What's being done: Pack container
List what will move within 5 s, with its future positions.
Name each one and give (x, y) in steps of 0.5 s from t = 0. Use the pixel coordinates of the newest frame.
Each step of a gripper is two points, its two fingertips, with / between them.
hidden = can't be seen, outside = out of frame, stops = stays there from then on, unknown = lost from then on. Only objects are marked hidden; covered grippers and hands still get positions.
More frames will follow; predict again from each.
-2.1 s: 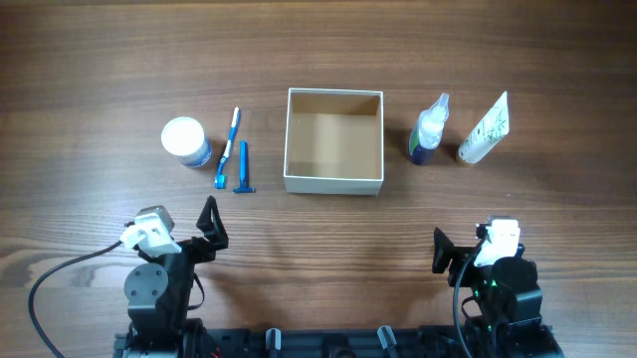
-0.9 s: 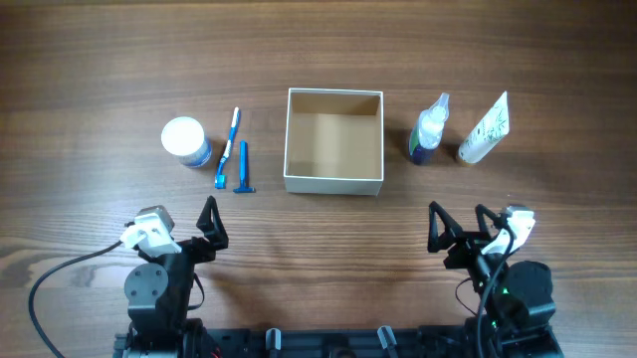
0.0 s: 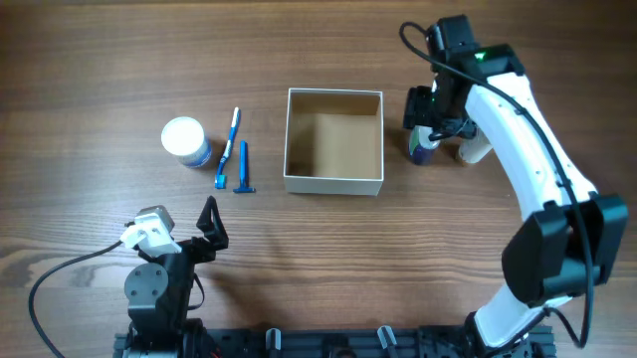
pump bottle with blue liquid: (428, 131) (428, 131) (420, 114) (364, 119) (370, 110) stops
white patterned tube: (485, 132) (485, 132) (485, 132) (485, 132) (485, 132) (483, 132) (473, 128) (424, 125) (368, 128) stops
robot's right gripper: (413, 122)/(450, 128) (422, 126)/(441, 129) (421, 111)/(442, 110) (356, 116)/(374, 115) (439, 94)/(502, 100) (480, 114)/(516, 122) (494, 122)/(496, 122) (413, 137)/(416, 136) (367, 128)/(390, 126) (511, 101)/(568, 132) (511, 113)/(566, 145)

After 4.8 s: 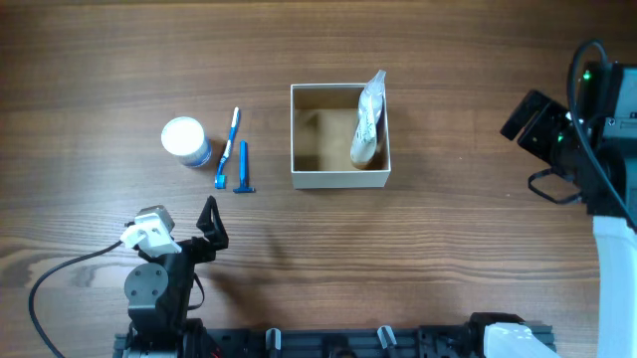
round jar with white lid: (186, 142) (186, 142) (186, 142) (189, 142) (259, 100) (317, 113) (329, 121) stops
blue and white toothbrush: (228, 149) (228, 149) (228, 149) (228, 149) (228, 149) (228, 149) (228, 149) (228, 149) (219, 148) hidden (308, 125)
robot's left gripper: (165, 209)/(212, 199) (128, 132)/(183, 113) (158, 127)/(205, 114) (169, 145)/(209, 136) (201, 93)/(242, 91) (306, 108)/(342, 116) (279, 101)/(329, 110) (195, 144)/(232, 139) (216, 151)/(225, 150) (243, 119)/(244, 119) (307, 123)/(308, 123)
robot's right gripper: (517, 114)/(572, 147) (504, 113)/(558, 143) stops

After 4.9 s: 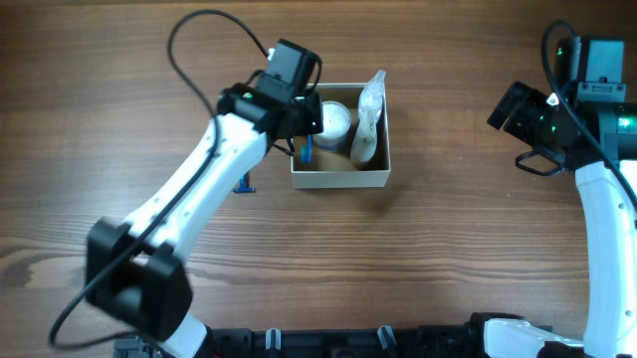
blue razor: (244, 168) (244, 168) (244, 168) (244, 168) (250, 146) (257, 123) (296, 136) (303, 146) stops
robot's left gripper: (306, 114)/(306, 114) (281, 138)/(306, 136) (193, 137)/(223, 130) (220, 162)/(247, 161) (239, 168)/(249, 168) (261, 120)/(263, 120) (297, 128)/(319, 130) (247, 119)/(305, 123) (140, 158)/(208, 149) (171, 191)/(225, 189) (184, 212)/(233, 212)

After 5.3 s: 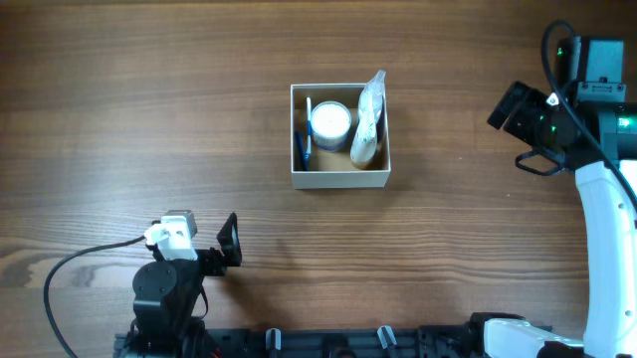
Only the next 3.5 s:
robot's right gripper: (503, 112)/(556, 142) (503, 112)/(556, 142) (518, 118)/(567, 150) (458, 192)/(506, 199) (449, 201)/(498, 204) stops

